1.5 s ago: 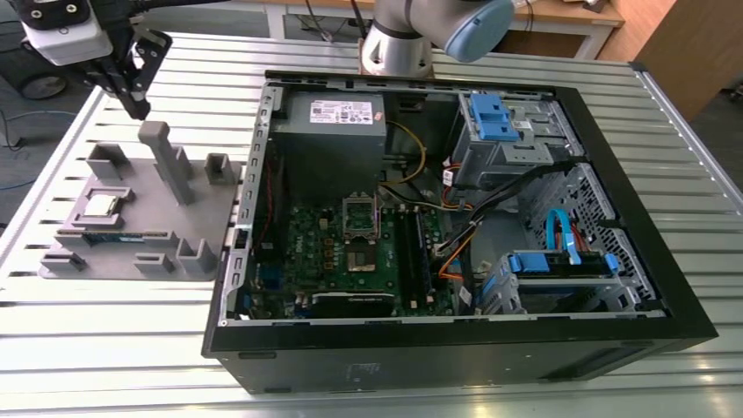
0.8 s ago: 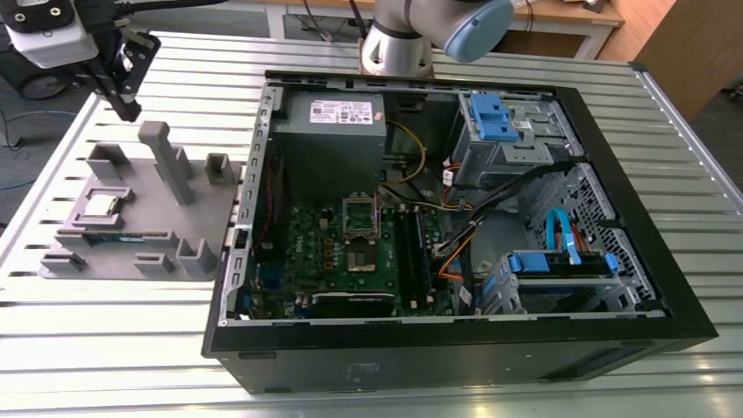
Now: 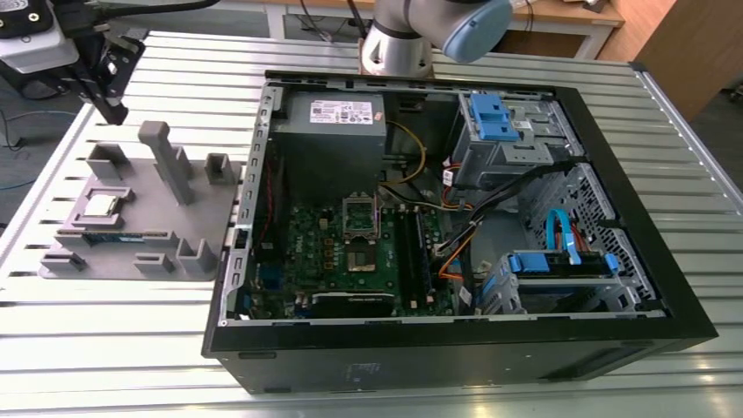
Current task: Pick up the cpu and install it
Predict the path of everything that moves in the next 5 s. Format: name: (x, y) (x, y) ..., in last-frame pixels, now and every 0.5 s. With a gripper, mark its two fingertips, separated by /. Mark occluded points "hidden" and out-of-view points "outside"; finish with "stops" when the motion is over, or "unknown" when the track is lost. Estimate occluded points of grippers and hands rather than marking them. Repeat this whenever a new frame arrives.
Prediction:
gripper: (124, 126)/(123, 126) (115, 128)/(115, 128) (107, 130)/(106, 130) (99, 133)/(98, 133) (93, 136)/(93, 136) (87, 140)/(87, 140) (84, 143)/(83, 143) (81, 146)/(80, 146) (78, 148)/(78, 148) (76, 150)/(75, 150) (74, 152)/(74, 152)

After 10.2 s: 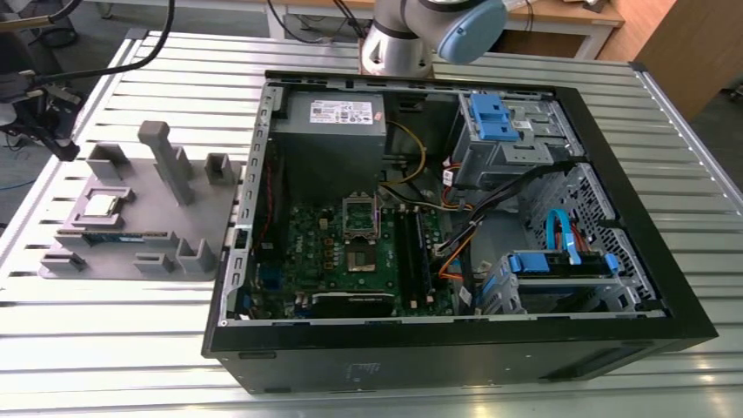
gripper: (78, 163)/(78, 163) (79, 166)/(79, 166) (79, 166)/(79, 166) (78, 167)/(78, 167) (79, 167)/(78, 167) (81, 171)/(81, 171) (84, 175)/(84, 175) (86, 177)/(86, 177) stops

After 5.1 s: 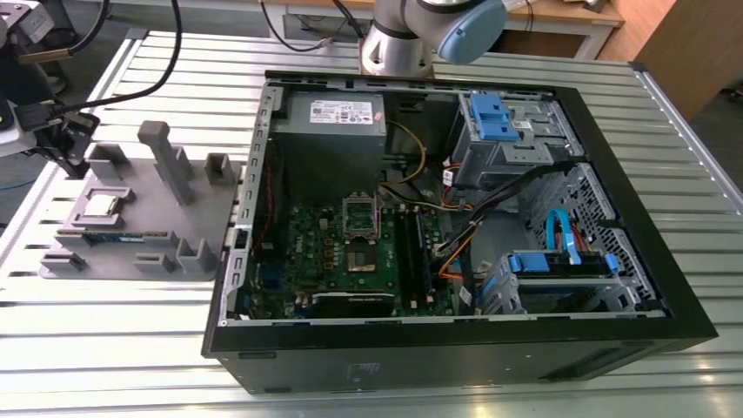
gripper: (89, 180)/(88, 180) (89, 180)/(88, 180) (89, 180)/(88, 180) (91, 183)/(90, 183) (94, 187)/(94, 187) (95, 189)/(95, 189) (95, 189)/(95, 189) (95, 189)/(95, 189) (96, 189)/(94, 189) (103, 189)/(88, 189) (111, 189)/(78, 188)

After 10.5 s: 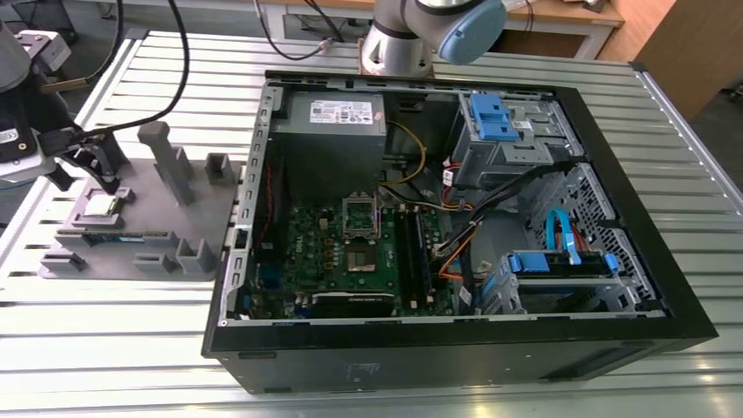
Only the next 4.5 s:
gripper: (120, 196)/(79, 194) (123, 200)/(82, 198) (125, 203)/(85, 201) (127, 205)/(86, 203) (128, 206)/(87, 205) (129, 207)/(89, 207) stops

